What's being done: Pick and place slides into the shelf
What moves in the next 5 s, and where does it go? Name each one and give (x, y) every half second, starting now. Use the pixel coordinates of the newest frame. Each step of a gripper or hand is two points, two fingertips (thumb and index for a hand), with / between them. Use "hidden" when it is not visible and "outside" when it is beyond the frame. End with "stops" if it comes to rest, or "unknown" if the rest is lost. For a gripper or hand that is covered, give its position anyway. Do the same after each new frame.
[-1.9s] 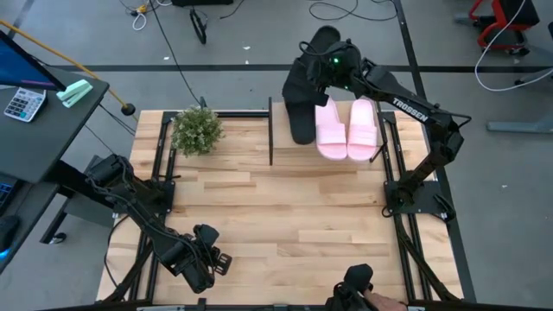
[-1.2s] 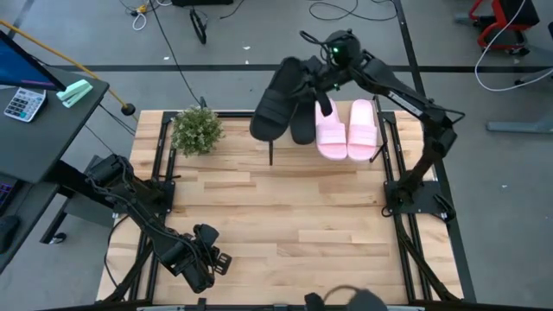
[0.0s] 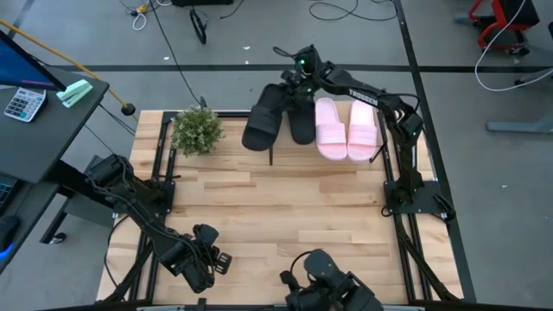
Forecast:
black slide sandal: (265, 117) (271, 107) (264, 115) (269, 114) (272, 113) (280, 109) (282, 110) (282, 110) (254, 119) (244, 122) (243, 123)
robot's left gripper: (218, 253)/(219, 253) (218, 253)/(219, 253) (217, 252)/(219, 253) (217, 252)/(219, 253) (217, 252)/(218, 252) (216, 251)/(218, 252) (216, 251)/(218, 252) (217, 251)/(217, 252) (217, 251)/(217, 251) (218, 248)/(220, 249) (230, 231)/(231, 232)
robot's right gripper: (271, 111)/(271, 110) (278, 103)/(277, 103) (272, 107)/(272, 107) (275, 105)/(275, 105) (280, 109)/(279, 109) (289, 108)/(289, 107) (294, 112)/(294, 112) (298, 111)/(298, 108) (301, 114)/(301, 110) (292, 131)/(291, 127) (306, 133)/(306, 128)

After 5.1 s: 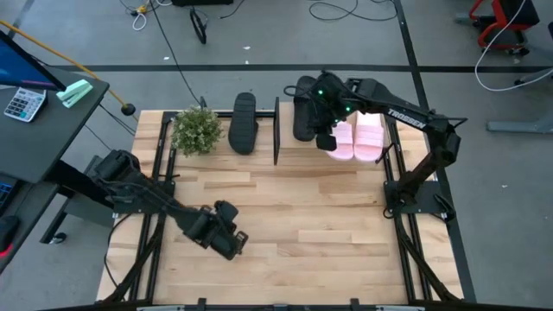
pink slide sandal: (337, 129) (337, 129) (337, 129) (337, 129) (337, 129) (337, 129) (340, 131) (344, 135) (348, 136) stops
robot's left gripper: (232, 226)/(233, 227) (237, 213)/(238, 214) stops
robot's right gripper: (307, 134)/(307, 129) (307, 130)/(306, 125) (304, 109)/(304, 100) (332, 125)/(332, 114) (335, 126)/(335, 118) (334, 128)/(334, 121) (341, 130)/(341, 129) (348, 134)/(348, 134) (354, 133)/(354, 133) stops

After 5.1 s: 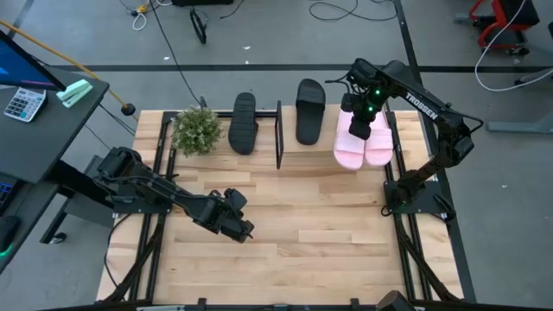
black slide sandal: (309, 111) (309, 111) (309, 111) (309, 111) (312, 109) (314, 107) (318, 114) (322, 120) stops
hand on the right: outside outside outside (359, 300)/(367, 285) (349, 299)/(358, 285) (343, 299)/(351, 285) (349, 303)/(358, 290) (354, 307)/(364, 295) outside outside outside
robot's left gripper: (239, 211)/(240, 212) (239, 211)/(240, 212) (239, 211)/(240, 212) (240, 211)/(240, 211) (239, 210)/(241, 211) (240, 209)/(241, 210) (240, 209)/(241, 209) (240, 209)/(241, 209) (239, 208)/(240, 209) (235, 209)/(236, 209) (233, 199)/(233, 199)
robot's right gripper: (353, 133)/(353, 133) (353, 135)/(354, 131) (349, 120)/(351, 115) (314, 94)/(316, 88) (304, 101)/(304, 90) (311, 97)/(311, 96) (319, 98)/(319, 98) (321, 110)/(322, 109) (320, 109)/(320, 102) (283, 105)/(284, 98) (276, 103)/(278, 98)

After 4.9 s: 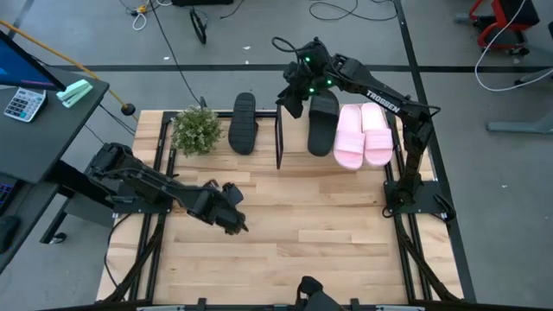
hand on the left: outside outside outside outside (216, 249)/(210, 237) (216, 248)/(209, 235) (218, 251)/(210, 237) (221, 256)/(214, 243) stops
robot's left gripper: (233, 206)/(233, 206) (233, 134)/(234, 134) (232, 70)/(233, 71) (245, 77)/(245, 78) (238, 62)/(239, 62) (238, 72)/(240, 72) (235, 80)/(241, 79) (239, 92)/(245, 90) (241, 98)/(247, 96) (249, 96)/(249, 96) (254, 87)/(254, 87)
robot's right gripper: (276, 103)/(278, 97) (282, 106)/(284, 101) (280, 113)/(282, 108) stops

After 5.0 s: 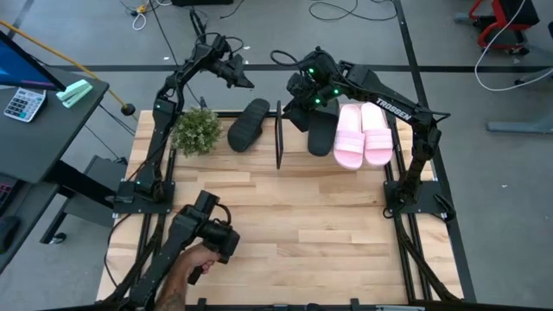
black slide sandal: (248, 125) (248, 126) (248, 126) (248, 128) (248, 128) (249, 124) (248, 98) (267, 59) (298, 64) (315, 85) (312, 83)
hand on the left: (219, 257)/(216, 244) (231, 254)/(224, 242) (233, 257)/(227, 245) (233, 262)/(229, 250) (235, 266)/(231, 254) (235, 267)/(231, 255) (224, 254)/(218, 242) (239, 249)/(232, 239) (279, 269)/(270, 263) (301, 291)/(292, 282) (293, 290)/(285, 282)
robot's left gripper: (254, 87)/(254, 87) (251, 91)/(254, 89) (257, 99)/(261, 94) (258, 102)/(261, 97) (258, 105)/(263, 102) (260, 108)/(262, 107) (257, 88)/(258, 88) (262, 26)/(263, 30) (304, 52)/(304, 58) (320, 80)/(320, 86) (317, 81)/(318, 86)
robot's right gripper: (281, 117)/(283, 111) (281, 117)/(283, 111) (281, 117)/(283, 112) (281, 117)/(283, 112) (281, 118)/(283, 113) (281, 118)/(283, 113) (282, 118)/(284, 113) (295, 112)/(297, 106) (336, 86)/(338, 78) (340, 88)/(343, 81) (338, 95)/(340, 88)

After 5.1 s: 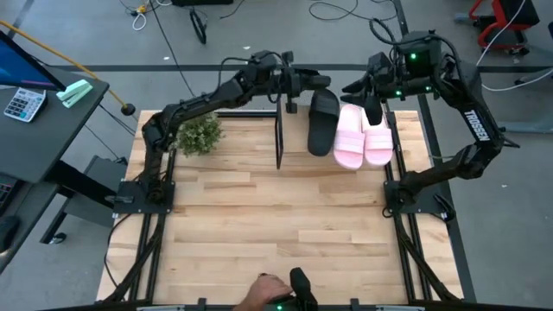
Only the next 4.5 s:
black slide sandal: (311, 82) (309, 85) (312, 87) (312, 87) (312, 86) (312, 87) (312, 88) (307, 92) (302, 98) (302, 113)
hand on the left: (292, 290)/(283, 282) (290, 292)/(281, 284) (292, 295)/(283, 286) (292, 295)/(283, 286) (292, 295)/(283, 286) (292, 294)/(283, 286) (283, 292)/(275, 286) (248, 294)/(242, 285) (217, 295)/(212, 284) (215, 295)/(209, 286)
robot's left gripper: (315, 78)/(315, 84) (312, 81)/(311, 86) (313, 83)/(313, 89) (313, 83)/(313, 88) (313, 83)/(313, 89) (313, 83)/(313, 89) (312, 80)/(312, 90) (290, 48)/(295, 69) (261, 31)/(270, 49) (259, 43)/(265, 57)
robot's right gripper: (339, 98)/(341, 91) (323, 96)/(325, 85) (320, 93)/(323, 77) (323, 95)/(324, 81) (321, 95)/(322, 84) (320, 95)/(321, 85) (319, 94)/(319, 90) (317, 97)/(318, 93) (310, 108)/(310, 104) (303, 125)/(303, 121)

